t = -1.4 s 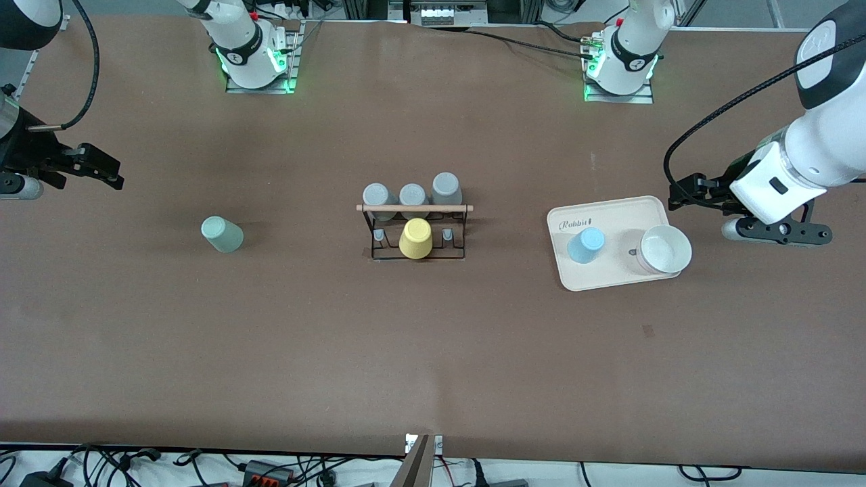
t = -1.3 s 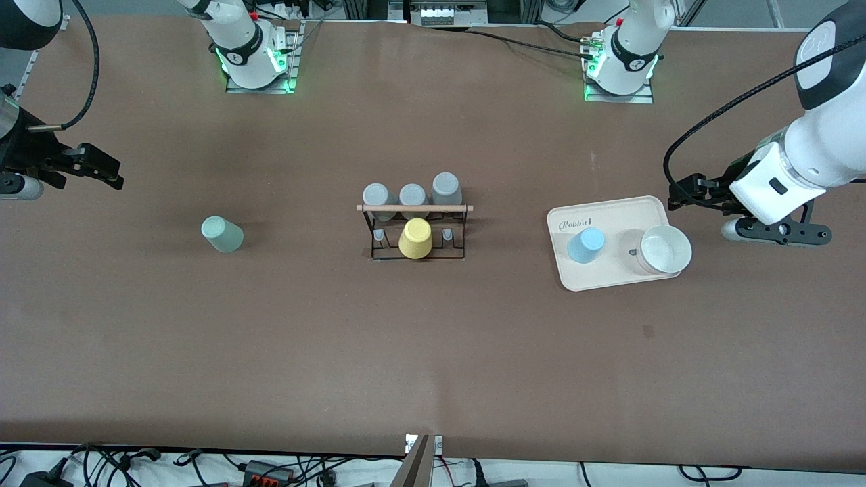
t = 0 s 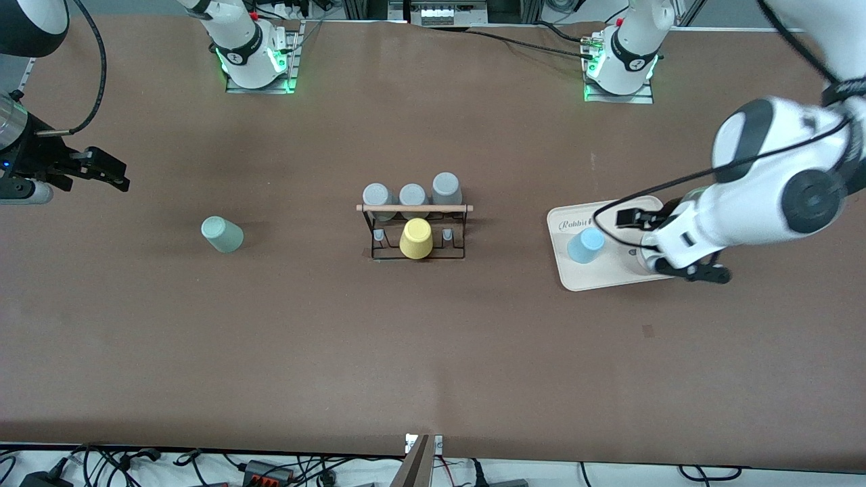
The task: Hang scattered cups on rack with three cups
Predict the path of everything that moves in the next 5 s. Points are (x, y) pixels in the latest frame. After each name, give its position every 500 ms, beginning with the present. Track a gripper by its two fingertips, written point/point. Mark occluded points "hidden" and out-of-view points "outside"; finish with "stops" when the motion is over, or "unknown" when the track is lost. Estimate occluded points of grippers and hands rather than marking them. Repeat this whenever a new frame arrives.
light blue cup: (586, 245) (586, 245) (586, 245) (587, 245) (587, 245) (569, 247) (541, 248) (492, 236) (481, 246) (466, 244) (455, 238)
robot's left gripper: (621, 223)/(664, 231) (584, 248)/(620, 254) (584, 245)/(620, 251) (576, 240)/(610, 246) (578, 236)/(603, 240) (578, 241)/(602, 245) (533, 238)/(558, 238) (478, 233)/(503, 222) (468, 248)/(490, 233) (449, 244)/(472, 229) (441, 236)/(464, 222)
robot's right gripper: (72, 186)/(124, 187) (72, 186)/(125, 187) (72, 187)/(124, 187) (73, 186)/(125, 187) (75, 187)/(126, 188) (76, 189)/(127, 190) (79, 191)/(129, 192) (84, 193)/(134, 194) (86, 199)/(137, 199) (87, 201)/(138, 201) (95, 207)/(144, 206)

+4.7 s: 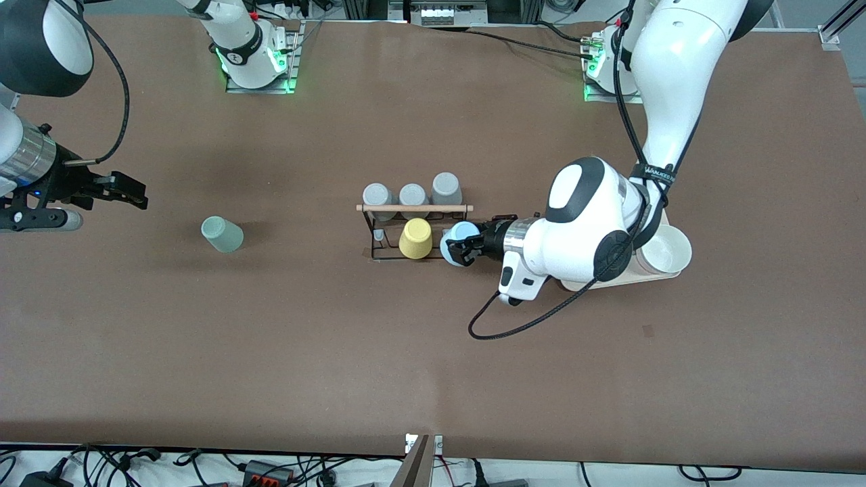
robot's left gripper: (447, 242)/(470, 228) (442, 234)/(465, 221) (445, 236)/(469, 225) (454, 243)/(486, 229) (578, 270)/(618, 250) (644, 242)/(693, 224) (676, 226)/(730, 222) (674, 202)/(727, 198) stops
robot's right gripper: (93, 205)/(143, 205) (94, 207)/(144, 206) (94, 207)/(144, 206) (94, 207)/(143, 207) (96, 208)/(145, 208) (114, 217)/(161, 217) (137, 233)/(180, 232) (167, 239)/(206, 238) (182, 238)/(219, 237) (196, 234)/(231, 234) (202, 231)/(236, 230)

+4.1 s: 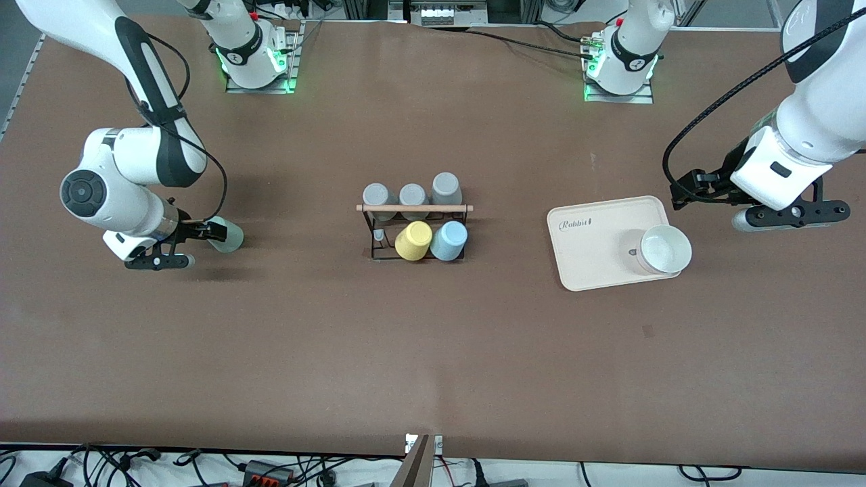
pale green cup: (222, 234) (222, 236) (222, 238) (222, 239) (278, 238) (337, 237) (368, 238) (378, 241) (386, 246) stops
robot's right gripper: (185, 238)/(221, 238) (197, 234)/(232, 233) (203, 230)/(236, 230) (202, 236)/(228, 234) (258, 241)/(288, 236) (326, 228)/(355, 228) (353, 220)/(382, 221) (359, 228)/(387, 229) (367, 237)/(394, 240) stops

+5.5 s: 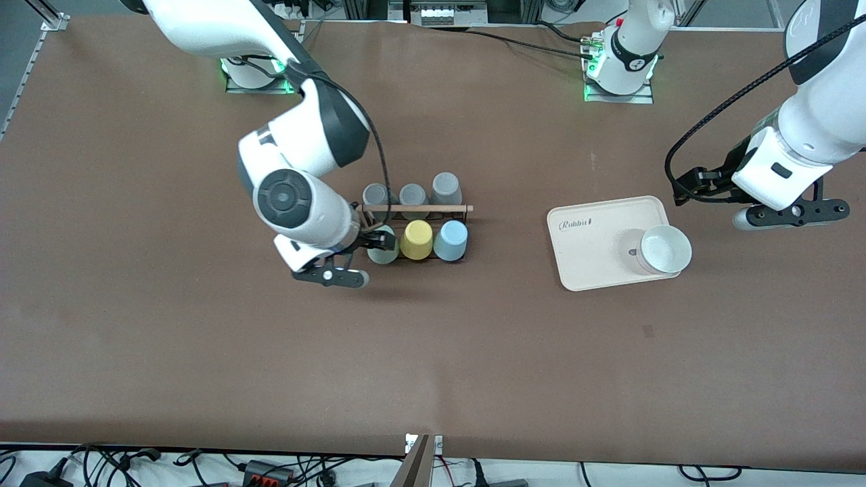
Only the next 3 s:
robot's right gripper: (341, 240)/(383, 245) (253, 267)/(296, 274) (134, 275)/(182, 280) (41, 246)/(97, 249) (39, 227)/(94, 231) (60, 200)/(113, 201) (61, 185)/(114, 186)

